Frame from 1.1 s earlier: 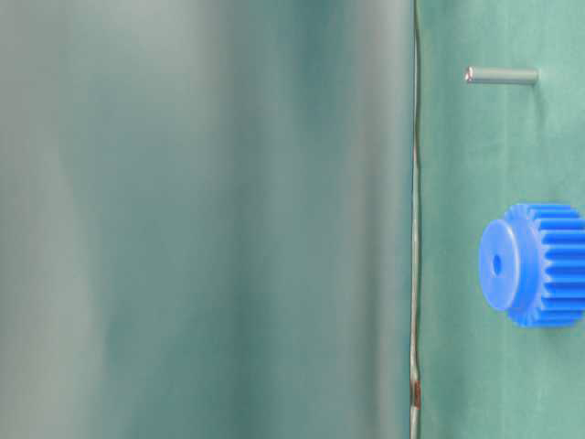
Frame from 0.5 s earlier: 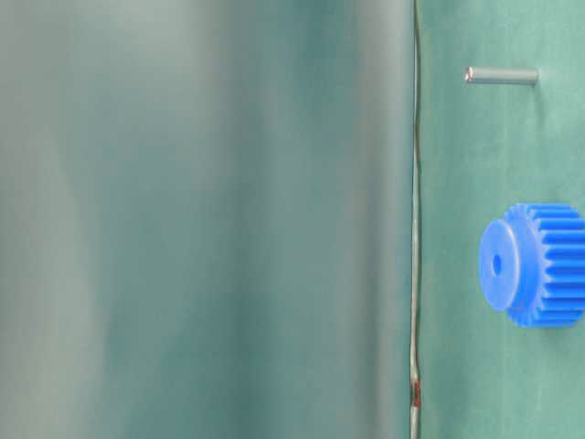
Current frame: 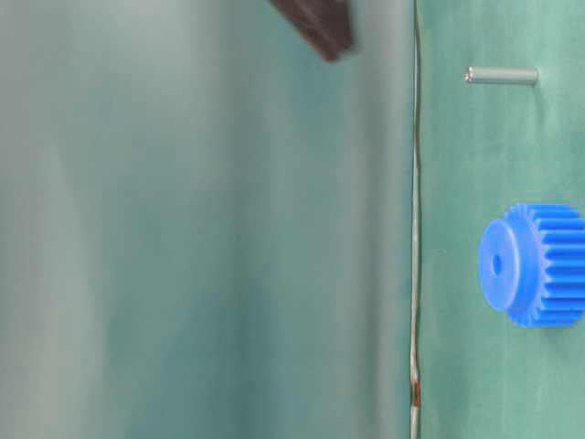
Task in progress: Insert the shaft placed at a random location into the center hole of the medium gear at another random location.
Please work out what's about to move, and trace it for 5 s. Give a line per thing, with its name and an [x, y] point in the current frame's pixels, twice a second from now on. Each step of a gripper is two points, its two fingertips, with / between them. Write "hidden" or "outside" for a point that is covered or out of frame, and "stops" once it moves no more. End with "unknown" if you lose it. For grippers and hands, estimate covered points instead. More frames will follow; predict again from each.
metal shaft: [502, 76] [502, 76] [502, 76] [479, 80] [391, 104] [392, 154] [421, 248] [450, 267] [441, 270] [465, 264] [481, 262]
black robot gripper: [347, 51]/[332, 59] [472, 84]/[443, 80] [473, 86]/[458, 83] [451, 91]/[446, 90] [362, 113]/[358, 112] [361, 164]/[358, 162] [387, 260]/[383, 258] [416, 280]/[412, 278] [407, 283]/[404, 281] [431, 275]/[426, 274] [459, 273]/[454, 271]

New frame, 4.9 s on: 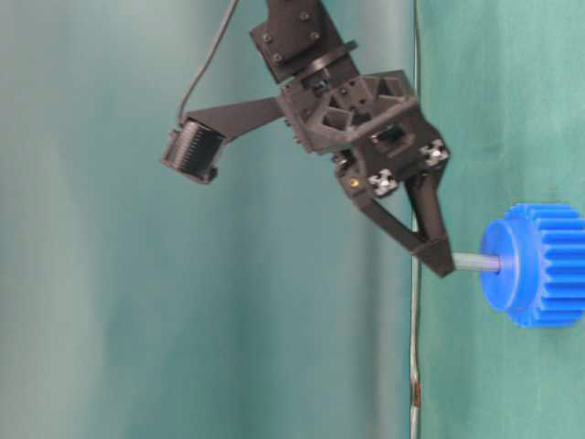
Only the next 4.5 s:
metal shaft: [481, 262] hidden hidden hidden hidden [519, 258] stops
black robot gripper: [447, 273]/[442, 272] [492, 273]/[486, 271] [499, 277]/[482, 267] [506, 281]/[478, 264] [480, 283]/[449, 262] [347, 274]/[339, 262] [269, 241]/[266, 236] [247, 155]/[244, 151] [238, 101]/[235, 98] [231, 59]/[228, 58]

